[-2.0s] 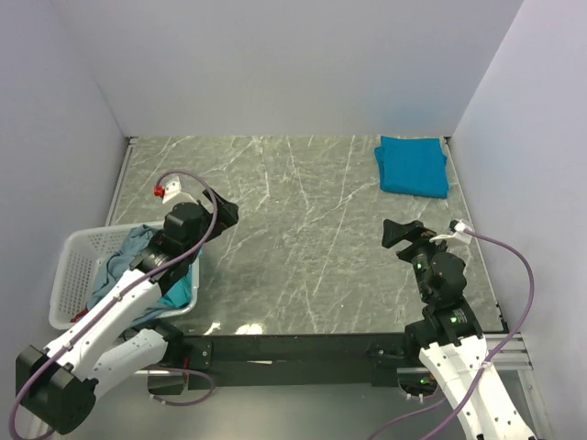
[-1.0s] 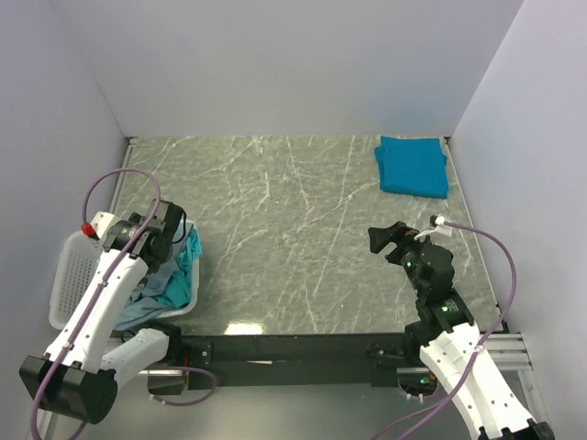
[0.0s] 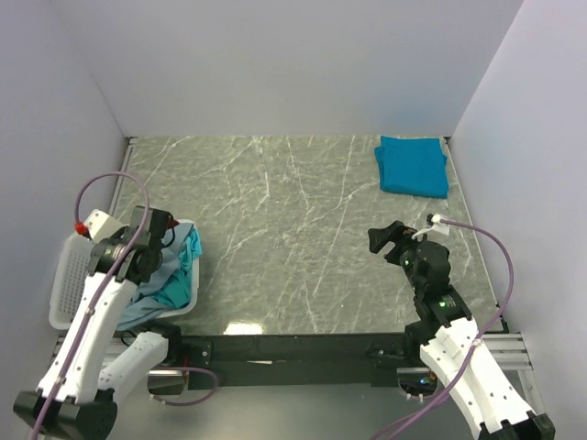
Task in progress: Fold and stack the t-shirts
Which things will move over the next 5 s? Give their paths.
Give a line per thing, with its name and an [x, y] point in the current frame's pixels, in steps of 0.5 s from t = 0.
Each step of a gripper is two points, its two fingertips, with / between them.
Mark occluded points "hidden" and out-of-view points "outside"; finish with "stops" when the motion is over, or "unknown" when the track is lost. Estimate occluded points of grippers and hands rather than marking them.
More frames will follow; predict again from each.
grey-blue t-shirt: [140, 273] [145, 245] [183, 185] [257, 177] [319, 200] [310, 223] [310, 224] [310, 224] [311, 224] [323, 226] [351, 231]
robot's left gripper: [145, 255]/[145, 255] [144, 195]/[144, 195] [189, 96]/[189, 96] [313, 86]/[313, 86] [319, 106]/[330, 109] [292, 202]/[319, 203] [236, 218]/[265, 207] [226, 231]/[254, 220] [225, 232]/[252, 220] [226, 234]/[254, 222] [231, 240]/[259, 228]
robot's right gripper: [369, 230]/[394, 237] [370, 229]/[394, 237] [371, 228]/[396, 236] [373, 227]/[398, 236] [376, 226]/[401, 235] [366, 235]/[392, 243] [312, 250]/[340, 245] [305, 261]/[324, 255] [312, 257]/[314, 256] [353, 231]/[353, 231] [443, 224]/[443, 224]

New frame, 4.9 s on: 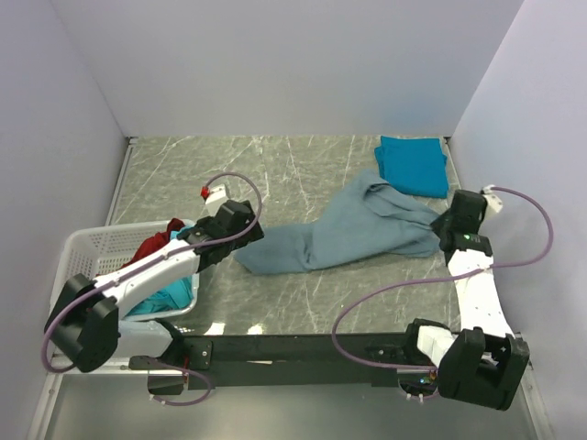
grey-blue t-shirt: [350, 231] [353, 233] [353, 233] [353, 233] [353, 226] [335, 221] [323, 196] [293, 207] [297, 247] [315, 256] [310, 241]
robot's left gripper: [231, 239]/[258, 228] [240, 261]/[267, 250] [247, 264]/[269, 256] [263, 256]/[263, 256] [255, 229]/[255, 229] [231, 150]/[231, 150] [175, 84]/[175, 84] [95, 66]/[95, 66] [87, 56]/[87, 56] [242, 98]/[242, 98] [252, 135]/[252, 135]
robot's right gripper: [440, 224]/[440, 224] [435, 223]/[435, 223] [431, 225]/[431, 225] [429, 225]/[429, 225] [419, 220]/[419, 220] [445, 172]/[445, 172] [492, 132]/[492, 132] [546, 161]/[546, 161] [540, 158]/[540, 158] [444, 152]/[444, 152] [411, 171]/[411, 171]

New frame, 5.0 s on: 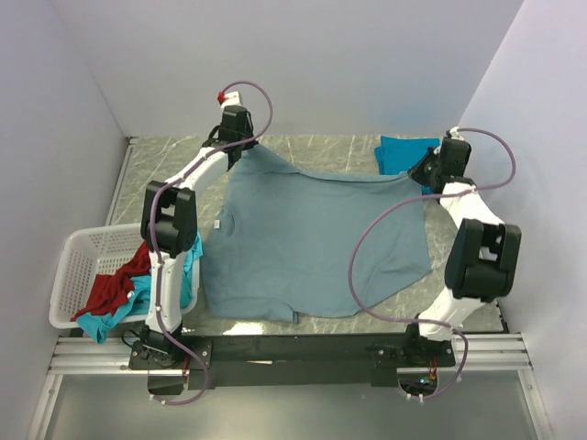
grey-blue t-shirt: [310, 240] [306, 218] [293, 148] [298, 167] [298, 131] [298, 94] [292, 119] [289, 166] [292, 182] stops
robot's left gripper: [252, 136]/[252, 136] [239, 109]/[239, 109] [123, 41]/[123, 41] [70, 36]/[70, 36] outside outside [159, 68]/[159, 68] [197, 188]/[197, 188] [207, 212]/[207, 212] [231, 246]/[231, 246] [189, 171]/[189, 171]
robot's right gripper: [411, 170]/[411, 170] [424, 150]/[424, 150] [493, 110]/[493, 110] [530, 123]/[530, 123] [480, 89]/[480, 89] [463, 42]/[463, 42] [428, 92]/[428, 92] [394, 177]/[394, 177] [398, 197]/[398, 197] [412, 209]/[412, 209] [440, 162]/[440, 162]

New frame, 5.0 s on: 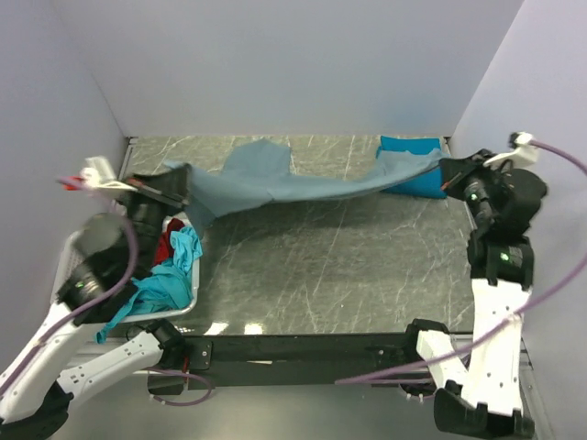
grey-blue t-shirt: [293, 180] [289, 191] [280, 239] [305, 257] [300, 263] [302, 254] [303, 253] [303, 255] [302, 261] [302, 265] [302, 267]
robot's left gripper: [184, 165]/[184, 165] [65, 84]/[65, 84] [14, 54]/[14, 54] [221, 85]/[221, 85] [252, 138]/[252, 138] [253, 123]/[253, 123] [251, 135]/[251, 135] [238, 151]/[238, 151] [236, 188]/[236, 188] [234, 207]/[234, 207] [235, 212]/[235, 212]
robot's right gripper: [443, 158]/[443, 158] [529, 139]/[529, 139] [544, 149]/[544, 149] [453, 155]/[453, 155] [411, 176]/[411, 176] [409, 156]/[409, 156] [405, 159]/[405, 159] [412, 164]/[412, 164] [417, 171]/[417, 171] [416, 184]/[416, 184] [410, 202]/[413, 203]

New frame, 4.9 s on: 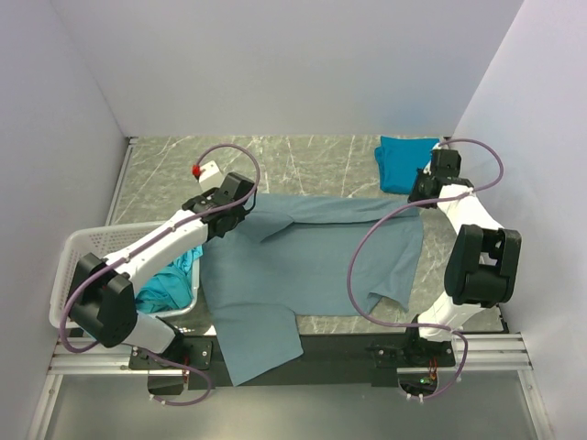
robot's left gripper: [235, 212]/[235, 212] [239, 215]/[239, 215] [239, 202]/[239, 202] [243, 197]/[243, 197] [242, 201]/[242, 201] [242, 200]/[242, 200] [237, 203]/[237, 203] [235, 229]/[235, 229] [236, 252]/[236, 252] [228, 266]/[242, 255] [223, 257]/[249, 240]
robot's right gripper: [411, 201]/[412, 201] [388, 205]/[410, 210] [327, 221]/[349, 218] [251, 242]/[264, 234] [249, 241]/[258, 234] [257, 236]/[257, 236] [260, 231]/[260, 231] [271, 240]/[271, 240] [279, 250]/[279, 250] [283, 266]/[292, 256] [285, 255]/[308, 239]

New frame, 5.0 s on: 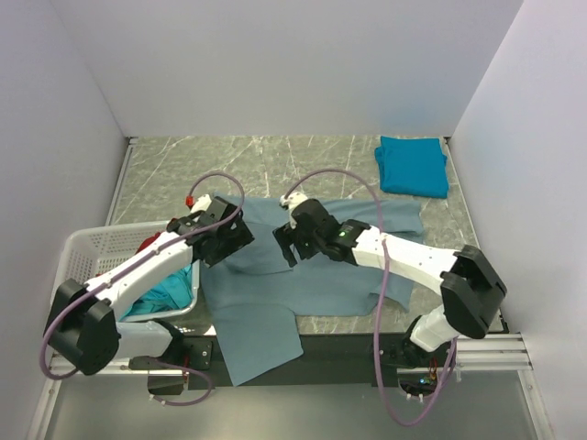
robot's left gripper: [223, 257]/[249, 240] [230, 266]/[257, 252] [230, 267]/[256, 252] [242, 227]/[269, 213] [237, 218]/[260, 203] [234, 215]/[256, 200] [233, 214]/[256, 199] [233, 212]/[256, 197] [231, 209]/[255, 194] [240, 267]/[270, 258] [222, 354]/[255, 354]
robot's right gripper: [285, 255]/[308, 239] [313, 243]/[339, 239] [322, 243]/[348, 240] [372, 213]/[398, 223] [379, 220]/[403, 231] [393, 221]/[417, 234] [383, 202]/[408, 211] [382, 196]/[407, 204] [385, 194]/[411, 202] [398, 208]/[423, 224] [400, 208]/[425, 225]

